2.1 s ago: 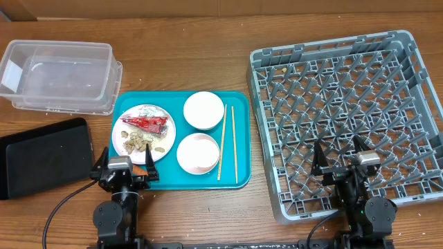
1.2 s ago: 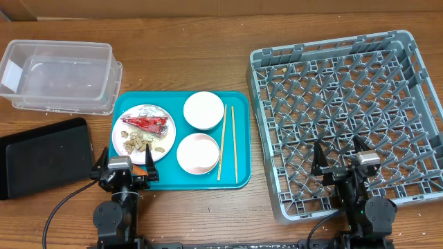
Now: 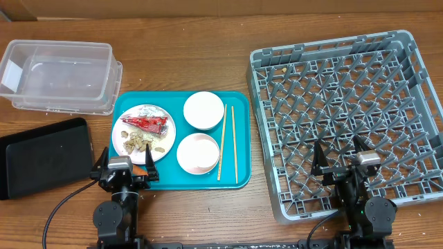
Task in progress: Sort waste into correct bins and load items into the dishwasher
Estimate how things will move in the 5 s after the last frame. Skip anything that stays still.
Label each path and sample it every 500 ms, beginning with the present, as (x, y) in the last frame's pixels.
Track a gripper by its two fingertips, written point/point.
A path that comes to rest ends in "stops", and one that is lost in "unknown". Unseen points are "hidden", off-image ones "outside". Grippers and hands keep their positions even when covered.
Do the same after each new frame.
red foil wrapper: (147, 124) (147, 124) (147, 124) (147, 124) (147, 124) (147, 124) (147, 124) (147, 124) (148, 124) (157, 128) (156, 130)
robot's left gripper: (109, 149)/(147, 146) (109, 150)/(147, 147) (106, 145)/(145, 140) (111, 152)/(150, 144) (107, 131)/(144, 117) (109, 135)/(135, 111) (119, 132)/(136, 116) (127, 127)/(134, 119) (127, 126)/(135, 119) (137, 126)/(147, 117) (141, 122)/(141, 122)
robot's right gripper: (314, 143)/(351, 137) (318, 143)/(353, 142) (330, 129)/(367, 130) (325, 128)/(363, 134) (319, 133)/(355, 139) (320, 128)/(356, 135) stops

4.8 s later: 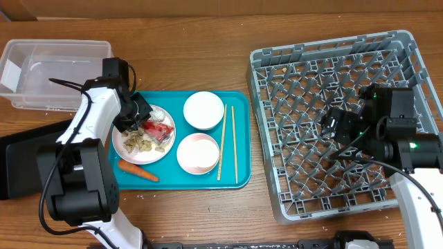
red foil wrapper: (157, 131) (154, 128) (111, 71) (74, 65) hidden (88, 81) stops
crumpled white napkin: (152, 115) (152, 114) (151, 114) (151, 114) (151, 114) (151, 114) (150, 115) (148, 116) (138, 112) (102, 82) (76, 77)
robot's left gripper: (139, 124)/(144, 120) (139, 121)/(139, 121) (83, 57)/(83, 57) (44, 65)/(52, 57) (87, 78)/(98, 67) (129, 96)/(148, 88) (138, 115)/(154, 110) (148, 116)/(149, 116) (144, 108)/(144, 108) (117, 73)/(117, 73) (58, 64)/(64, 60)

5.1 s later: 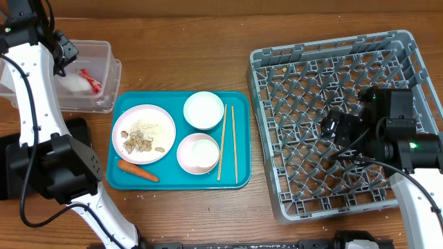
crumpled white napkin: (74, 84) (76, 94) stops
white cup: (203, 153) (203, 153) (203, 153) (203, 153) (203, 153) (201, 144) (198, 133) (232, 119) (264, 114) (270, 119) (270, 118)
robot's left gripper: (55, 67)/(67, 59) (93, 74)/(107, 66) (155, 100)/(170, 97) (173, 127)/(189, 127) (165, 149)/(189, 146) (184, 150)/(196, 149) (183, 146)/(183, 146) (219, 105)/(219, 105) (258, 121)/(258, 121) stops
robot's right gripper: (320, 128)/(356, 135) (320, 128)/(356, 135) (320, 132)/(356, 140) (323, 148)/(360, 157) (328, 149)/(367, 157) (329, 149)/(367, 157) (333, 144)/(372, 155) (296, 129)/(314, 121) (278, 139)/(283, 117) (277, 140)/(276, 120) (277, 138)/(276, 121)

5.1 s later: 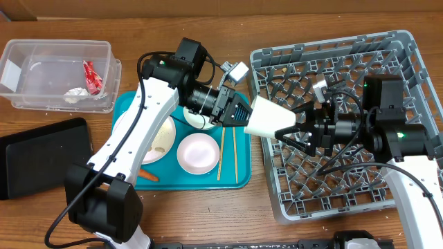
white cup: (270, 118) (300, 111) (393, 126) (414, 156) stops
pink bowl: (198, 154) (198, 154) (198, 154) (198, 154) (198, 154) (198, 154) (198, 154) (198, 154) (198, 154) (202, 156) (220, 128)
robot's left gripper: (260, 122)/(261, 121) (202, 128)/(210, 127) (166, 125)/(172, 124) (165, 126)/(172, 125) (161, 127)/(175, 124) (157, 122)/(187, 117) (171, 148)/(194, 146) (141, 151)/(167, 143) (108, 158)/(133, 137) stops
robot's right gripper: (276, 137)/(276, 121) (300, 121)/(317, 120) (405, 139)/(426, 156) (411, 149)/(430, 167) (402, 139)/(429, 166) (361, 97)/(384, 110) (315, 113)/(344, 115) (263, 124)/(290, 117) (216, 162)/(237, 151) (221, 154)/(224, 153) (234, 123)/(234, 123)

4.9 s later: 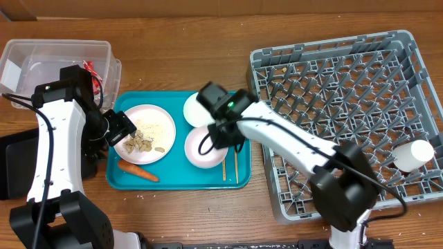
pink bowl: (206, 147) (273, 53) hidden (430, 60) (414, 72) (400, 77) stops
robot's left gripper: (108, 158)/(133, 137) (106, 154)/(131, 133) (103, 139)/(127, 119) stops
robot's right gripper: (228, 141)/(228, 141) (317, 53)/(317, 53) outside (438, 68)/(438, 68) (420, 78)/(420, 77) (362, 85)/(394, 78) (328, 56)/(367, 56) (266, 50)/(295, 48) (213, 96)/(235, 89) (210, 115)/(226, 111) (225, 114)/(225, 114)

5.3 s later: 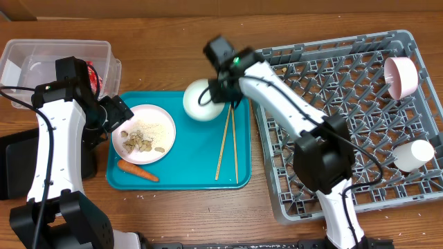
white bowl: (204, 100) (291, 31) (317, 51) (341, 69) (338, 70) stops
robot's right gripper: (226, 94)/(226, 94) (383, 33)/(384, 34) (375, 73)/(375, 73) (339, 80)/(342, 79) (309, 85)/(339, 82) (335, 62)/(372, 73) (259, 87)/(295, 86) (221, 132)/(252, 129) (210, 158)/(231, 157) (223, 161)/(229, 161) (231, 161)/(232, 161)

